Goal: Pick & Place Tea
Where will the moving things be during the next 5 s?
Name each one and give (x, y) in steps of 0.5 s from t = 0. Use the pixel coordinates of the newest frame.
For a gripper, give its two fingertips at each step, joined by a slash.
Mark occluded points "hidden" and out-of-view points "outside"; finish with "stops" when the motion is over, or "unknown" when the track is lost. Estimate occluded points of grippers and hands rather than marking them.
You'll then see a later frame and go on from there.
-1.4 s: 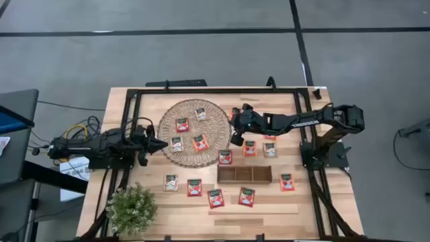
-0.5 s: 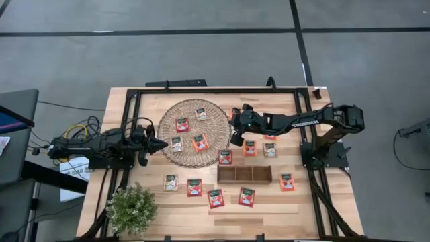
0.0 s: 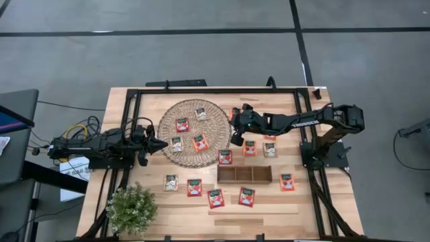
robot's right gripper: (228, 123)/(228, 123) (228, 123)/(228, 123) (239, 129)/(239, 129) (271, 115)/(271, 115) (272, 115)/(272, 115) (271, 121)/(271, 121) (272, 123)/(274, 118) (273, 126)/(279, 118) (272, 130)/(277, 122) (270, 133)/(276, 126) (271, 133)/(274, 129)

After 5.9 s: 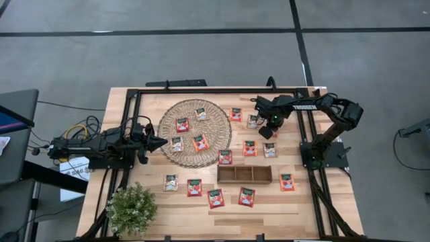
orange tea bag: (271, 132) (269, 130) hidden hidden hidden hidden hidden hidden hidden hidden (260, 167)
robot's right gripper: (272, 128)/(272, 128) (271, 126)/(271, 126) (272, 136)/(272, 136) (267, 149)/(267, 149) (261, 160)/(261, 160) (260, 162)/(260, 162) (265, 163)/(265, 163) (265, 160)/(265, 160) (263, 161)/(263, 161) stops

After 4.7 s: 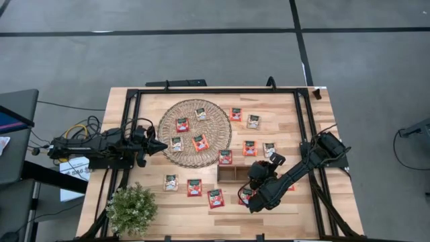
robot's right gripper: (263, 161)/(264, 161) (263, 163)/(265, 160) (263, 161)/(265, 159) (264, 156)/(267, 154) (283, 173)/(285, 171) (293, 175)/(294, 173) (295, 174)/(298, 170) (293, 179)/(299, 173) (297, 175)/(305, 172) (292, 171)/(300, 168) (293, 172)/(299, 165)

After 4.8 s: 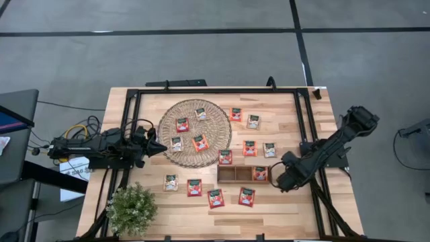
robot's right gripper: (294, 173)/(301, 167) (289, 174)/(293, 166) (288, 176)/(291, 168) (286, 176)/(289, 168) (288, 178)/(289, 170) (287, 179)/(287, 170) (288, 177)/(288, 171) (289, 176)/(290, 171) (288, 173)/(288, 172) (286, 167)/(286, 167) (290, 162)/(290, 162)

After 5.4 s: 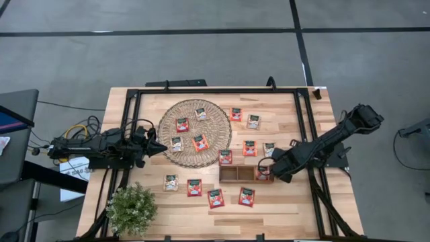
robot's right gripper: (287, 162)/(287, 160) (282, 167)/(285, 157) (282, 167)/(285, 158) (283, 164)/(283, 162) (289, 163)/(289, 163) (277, 165)/(277, 165) (266, 167)/(266, 167) (264, 171)/(264, 171) (266, 170)/(266, 169) (266, 171)/(266, 170) (267, 169)/(268, 167)

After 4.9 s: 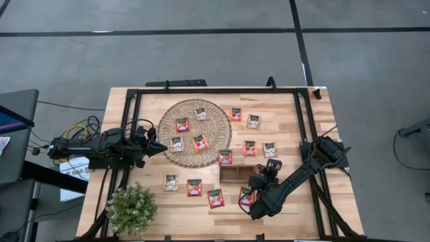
robot's right gripper: (266, 171)/(267, 168) (268, 169)/(268, 167) (267, 170)/(268, 167) (268, 170)/(270, 164) (266, 173)/(268, 167) (261, 143)/(262, 137) (251, 137)/(251, 132) (253, 140)/(252, 136) (249, 146)/(248, 141) stops

